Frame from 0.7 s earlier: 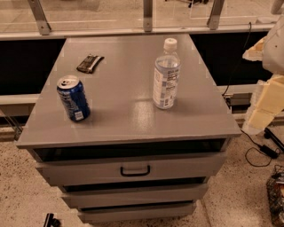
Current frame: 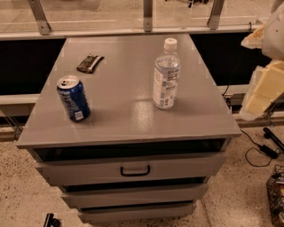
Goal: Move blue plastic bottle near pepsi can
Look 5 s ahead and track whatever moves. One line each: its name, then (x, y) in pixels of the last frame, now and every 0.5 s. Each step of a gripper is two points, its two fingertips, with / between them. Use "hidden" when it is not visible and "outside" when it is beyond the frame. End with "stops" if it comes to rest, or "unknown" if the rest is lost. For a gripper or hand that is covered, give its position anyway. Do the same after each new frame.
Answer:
clear plastic bottle with white cap: (166, 76) (166, 76) (166, 76) (166, 76) (167, 82) (168, 87) (168, 87) (168, 87) (168, 86) stops
robot gripper with yellow fingers: (246, 117)/(242, 43) (228, 105)/(228, 39) (210, 94)/(213, 35) (193, 86)/(199, 33) (186, 87)/(191, 35) (181, 88)/(186, 37) (176, 91)/(178, 42) (170, 93)/(169, 50) (164, 90)/(164, 60) (160, 88)/(163, 67) (159, 88)/(162, 68)

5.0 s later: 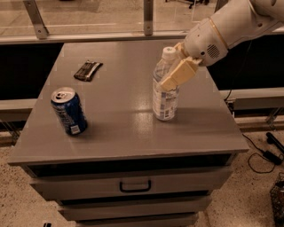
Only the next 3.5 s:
clear plastic bottle with white cap: (166, 86) (152, 82) (138, 77) (111, 74) (96, 73) (95, 74) (93, 74) (91, 74)
robot gripper with yellow fingers: (159, 88)/(162, 68) (146, 83)/(148, 63) (133, 78)/(135, 59) (105, 76)/(108, 57) (89, 75)/(90, 56) (89, 77)/(89, 58) (87, 78)/(87, 58) (85, 78)/(86, 58)

